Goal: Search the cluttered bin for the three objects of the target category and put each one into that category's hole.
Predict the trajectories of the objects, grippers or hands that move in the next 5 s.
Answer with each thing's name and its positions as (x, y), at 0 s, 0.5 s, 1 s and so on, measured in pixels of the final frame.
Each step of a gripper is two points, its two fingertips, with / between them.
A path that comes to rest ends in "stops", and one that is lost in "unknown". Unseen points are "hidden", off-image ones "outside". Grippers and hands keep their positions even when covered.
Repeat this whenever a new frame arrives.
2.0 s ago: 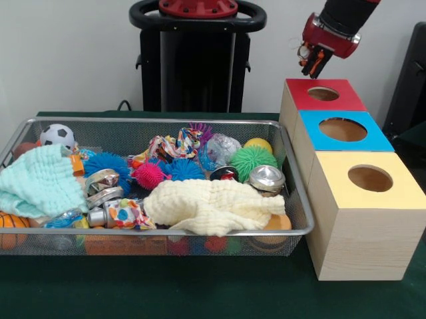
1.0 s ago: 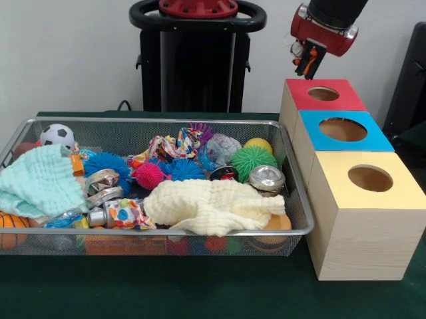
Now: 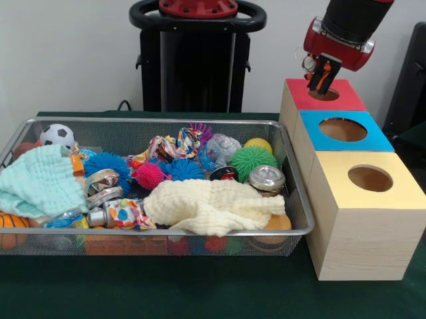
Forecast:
orange tiger plush toy: (317, 70) (321, 69) (322, 70) (318, 89) hidden hidden hidden hidden hidden hidden hidden
gripper: (312, 89)/(312, 89) (315, 88)/(315, 88) (317, 88)/(317, 88) (320, 86)/(320, 86) (332, 89)/(311, 81) (331, 89)/(310, 80) (312, 96)/(291, 87) (220, 135)/(201, 124) (182, 152)/(164, 142) (186, 158)/(167, 149) (180, 159)/(160, 150)

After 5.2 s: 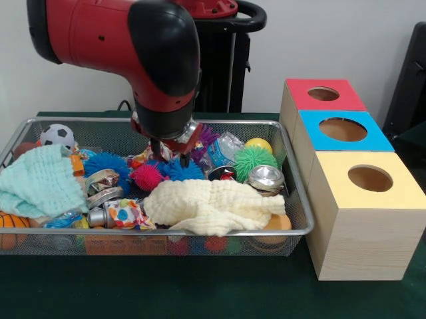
gripper: (178, 160)/(158, 151) (173, 173)/(151, 164) (145, 162)/(124, 153) (99, 146)/(78, 138) (89, 145)/(69, 138) (110, 148)/(88, 143) (98, 148)/(78, 143) (91, 149)/(71, 143) (80, 160)/(59, 154) (75, 168)/(53, 163) (77, 165)/(53, 160)

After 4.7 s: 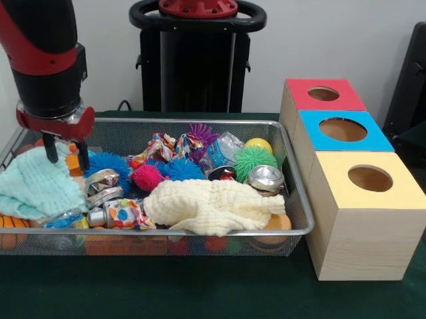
small soccer ball: (57, 132) (59, 130) (59, 130) (60, 130) (60, 130) (60, 130) (60, 130) (56, 128) (50, 126) (55, 125) (66, 129)
gripper: (78, 168)/(54, 163) (73, 155)/(49, 150) (71, 141)/(48, 137) (76, 119)/(55, 116) (85, 107)/(64, 105) (128, 126)/(104, 126) (135, 143)/(112, 143) (88, 136)/(67, 135) (52, 128)/(32, 126) (72, 128)/(50, 126) (101, 124)/(79, 124)

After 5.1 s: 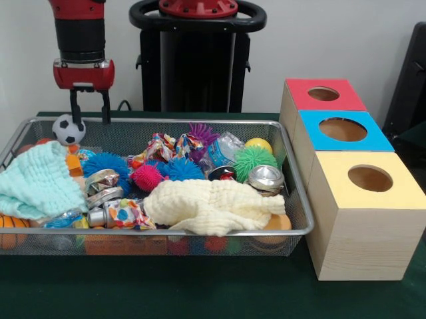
gripper: (101, 123)/(80, 123) (99, 117)/(78, 117) (95, 114)/(75, 114) (110, 117)/(90, 118) (118, 127)/(98, 127) (121, 131)/(102, 131) (122, 115)/(103, 114) (112, 118)/(92, 116) (98, 122)/(77, 119) (90, 132)/(69, 128) (92, 142)/(70, 139)

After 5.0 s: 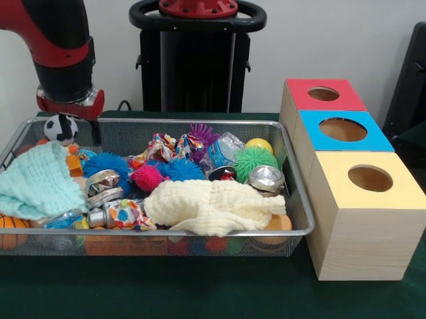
blue globe ball: (85, 160) (85, 160) (77, 161) (75, 158) (76, 158) (78, 158) (81, 163) (81, 164) (83, 161) (86, 154) (86, 154)
gripper: (91, 142)/(70, 138) (93, 158)/(71, 155) (80, 164)/(58, 162) (81, 151)/(60, 151) (82, 149)/(61, 151) (85, 150)/(63, 152) (91, 159)/(69, 161) (92, 164)/(70, 167) (91, 157)/(69, 161) (95, 152)/(74, 156) (95, 152)/(74, 156)

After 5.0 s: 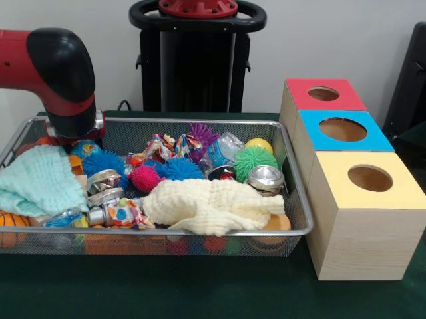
blue globe ball: (86, 154) (85, 154) (85, 154) (85, 154) (86, 154) (86, 153) (86, 152) (87, 148) (89, 123) (82, 96) (87, 96)
small soccer ball: hidden hidden hidden hidden hidden hidden hidden (59, 126) (48, 125) (56, 127) (63, 129)
gripper: (95, 152)/(74, 156) (93, 153)/(74, 157) (93, 152)/(74, 157) (94, 152)/(75, 157) (94, 152)/(75, 156) (93, 153)/(74, 156) (94, 152)/(74, 155) (94, 150)/(74, 152) (101, 124)/(81, 126) (89, 91)/(70, 91) (92, 90)/(74, 89)

